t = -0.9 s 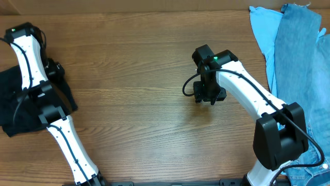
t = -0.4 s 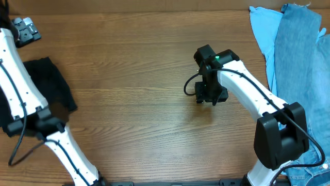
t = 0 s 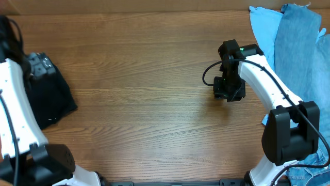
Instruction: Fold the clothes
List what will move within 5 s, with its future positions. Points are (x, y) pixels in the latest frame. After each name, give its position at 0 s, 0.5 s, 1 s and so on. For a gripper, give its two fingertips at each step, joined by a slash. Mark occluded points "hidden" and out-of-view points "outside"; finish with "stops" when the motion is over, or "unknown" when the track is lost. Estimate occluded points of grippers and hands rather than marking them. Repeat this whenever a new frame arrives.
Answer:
robot's left gripper: (18, 89)/(48, 73) (33, 96)/(44, 88) (19, 86)/(35, 72) (7, 88)/(25, 74) (8, 88)/(29, 71) (82, 48)/(111, 44) (103, 76)/(134, 80) (99, 109)/(128, 113) (104, 109)/(132, 114) (108, 112)/(134, 117) (109, 113)/(135, 118)
robot's right gripper: (218, 100)/(227, 101) (219, 101)/(227, 102) (219, 99)/(226, 100) (219, 99)/(226, 100) (217, 98)/(227, 99) (225, 72)/(249, 77) (243, 74)/(271, 80) (245, 103)/(273, 109) (249, 114)/(278, 118) (231, 109)/(255, 105) (236, 107)/(262, 107)

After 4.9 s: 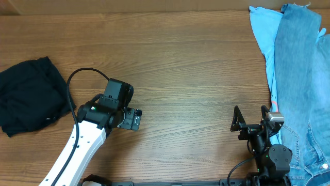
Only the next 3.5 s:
robot's left gripper: (109, 113)/(135, 118) (109, 113)/(135, 118) (104, 117)/(130, 119) (100, 108)/(126, 110) (93, 109)/(119, 109) stops

